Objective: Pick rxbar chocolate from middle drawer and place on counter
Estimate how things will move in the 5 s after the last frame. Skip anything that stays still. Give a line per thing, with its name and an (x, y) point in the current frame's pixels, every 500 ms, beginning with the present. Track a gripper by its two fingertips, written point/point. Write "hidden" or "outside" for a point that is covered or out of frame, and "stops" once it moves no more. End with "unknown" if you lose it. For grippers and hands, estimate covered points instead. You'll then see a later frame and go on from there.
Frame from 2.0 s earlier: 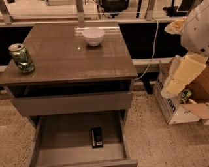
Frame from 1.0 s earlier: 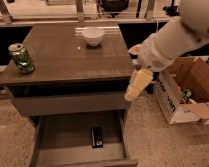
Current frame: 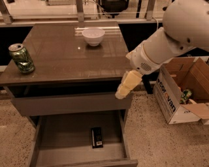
robot gripper: (118, 97)/(126, 56) (106, 97)/(116, 59) (98, 96)/(115, 61) (96, 96)/(113, 61) (93, 98)/(118, 66) (89, 102)/(126, 73) (86, 103)/(128, 76) (86, 103)/(127, 85) (85, 105)/(124, 103) (77, 97)/(115, 100) (76, 105)/(116, 109)

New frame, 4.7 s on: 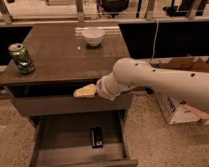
robot gripper: (74, 95)/(112, 99) (77, 110)/(118, 113) (80, 126)/(123, 128) (78, 136)/(122, 133) (76, 145)/(120, 139) (74, 151)/(117, 141) (75, 145)/(115, 139) (77, 140)/(115, 138) (75, 141)/(110, 139) (74, 143)/(108, 140) (77, 143)/(110, 140)

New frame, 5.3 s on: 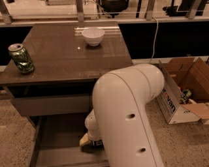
black rxbar chocolate bar: (97, 138) hidden hidden hidden (93, 137) (85, 134) (76, 132) (75, 125) (81, 115) (84, 104) (81, 88)
robot gripper: (80, 145)/(109, 141) (84, 148)/(105, 143) (86, 148)/(103, 143) (87, 147)/(102, 143) (88, 147)/(101, 143) (80, 144)/(93, 139) (72, 142)/(85, 136) (73, 137)/(84, 130) (81, 128)/(91, 119) (86, 117)/(94, 108) (81, 100)/(92, 94)

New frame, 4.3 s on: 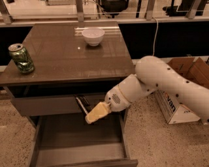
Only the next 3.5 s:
black rxbar chocolate bar: (85, 109) (82, 93) (79, 78) (77, 68) (79, 66) (80, 65) (81, 65) (82, 66)
robot gripper: (87, 122)/(95, 113) (83, 106)/(93, 98) (78, 89)/(90, 84) (75, 78)/(88, 74) (75, 75)/(88, 72) (74, 73)/(90, 69) (72, 72)/(95, 65) (70, 71)/(99, 63)

